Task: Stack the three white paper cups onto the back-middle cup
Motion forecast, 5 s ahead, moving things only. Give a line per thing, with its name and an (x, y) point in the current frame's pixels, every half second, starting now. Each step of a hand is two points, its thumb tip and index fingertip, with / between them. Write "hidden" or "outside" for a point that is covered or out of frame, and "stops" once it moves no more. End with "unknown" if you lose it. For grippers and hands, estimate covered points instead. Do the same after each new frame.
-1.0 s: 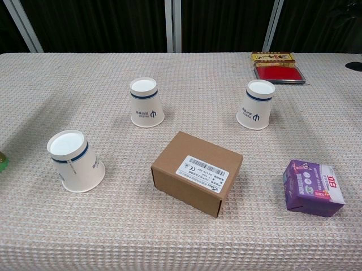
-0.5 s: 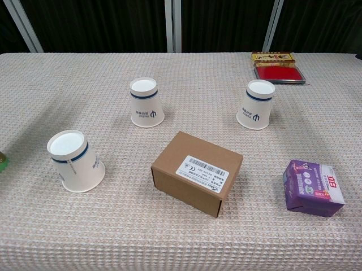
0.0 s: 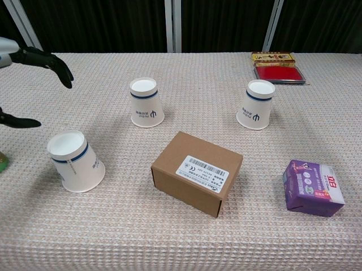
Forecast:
white paper cup: (76, 161) (76, 161) (76, 161) (75, 159) (88, 79) (120, 53) (135, 64) (143, 81) (145, 94) (145, 98) (145, 98)
left robot hand: (40, 124)/(70, 87) (45, 146)/(86, 102) (53, 169)/(94, 128) (58, 165)/(88, 135) (73, 82)/(95, 50) (109, 52)/(128, 23) (126, 63)/(145, 36) (134, 81)/(154, 58) (112, 81)/(136, 41) (44, 93)/(73, 38) (6, 107)/(40, 46)
right robot hand: outside outside outside outside outside outside outside outside (357, 82)/(345, 38) (310, 90)/(296, 54) (276, 101)/(262, 77)

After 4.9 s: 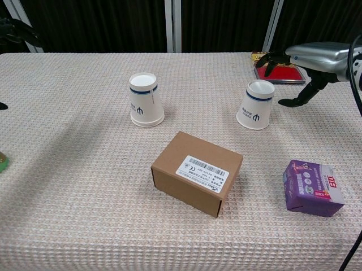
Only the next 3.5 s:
white paper cup: (256, 105) (256, 102) (201, 43) (155, 48) (145, 61) (145, 88) (145, 95) (145, 95)
left robot hand: (7, 107)/(42, 46) (0, 110)/(34, 45) outside outside outside outside outside outside
right robot hand: (279, 102)/(266, 76) (263, 100)/(247, 81) (211, 38)/(193, 17) (160, 43)/(143, 21) (148, 56)/(132, 35) (175, 79)/(146, 46) (255, 59)/(230, 14) outside

